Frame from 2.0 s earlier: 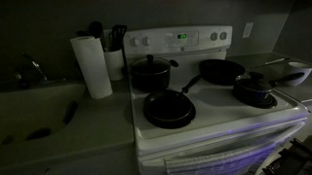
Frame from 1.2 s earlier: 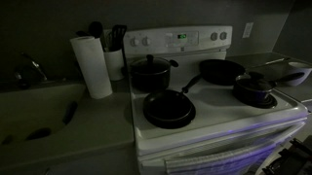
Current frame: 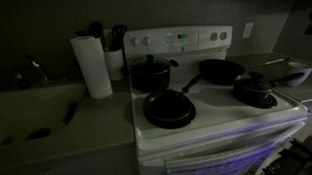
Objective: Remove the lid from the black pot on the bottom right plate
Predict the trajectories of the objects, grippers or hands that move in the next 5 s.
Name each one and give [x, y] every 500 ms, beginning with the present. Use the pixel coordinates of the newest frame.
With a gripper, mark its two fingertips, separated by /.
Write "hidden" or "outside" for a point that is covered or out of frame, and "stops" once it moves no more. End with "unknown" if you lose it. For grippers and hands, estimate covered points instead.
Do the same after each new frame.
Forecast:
gripper: outside/[310, 34] [294, 53]/[284, 54] [273, 69]/[264, 71] [265, 73]/[258, 75] [258, 75]/[251, 78] [256, 76]/[249, 79] [256, 76]/[249, 79] [251, 71]/[244, 76] [252, 72]/[245, 76] [257, 72]/[250, 78] [253, 75]/[246, 82]

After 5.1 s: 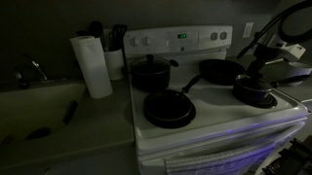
small glass lid with black knob: [253, 82] [254, 82] [254, 82] [254, 82] [254, 81] [254, 81] [255, 80] [246, 75] [228, 69] [213, 77] [211, 93]
gripper: [253, 75]/[246, 81] [255, 72]/[248, 80] [255, 71]/[247, 77] [258, 74]/[249, 78] [255, 76]/[250, 79] [254, 76]/[250, 78] [254, 75]/[250, 77] [253, 70]/[249, 72] [227, 63]/[224, 65] [210, 70]/[208, 73] [209, 86]/[206, 89]

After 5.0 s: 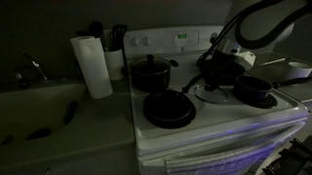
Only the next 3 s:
small glass lid with black knob: [211, 93] [214, 101] [217, 100] [217, 101] [217, 102] [220, 101] [220, 101]
gripper: [209, 86]/[206, 89] [212, 95]/[209, 98] [216, 94]/[213, 97] [215, 95]/[212, 98] [215, 95]/[212, 98] [219, 94]/[213, 101] [227, 81]/[218, 89]

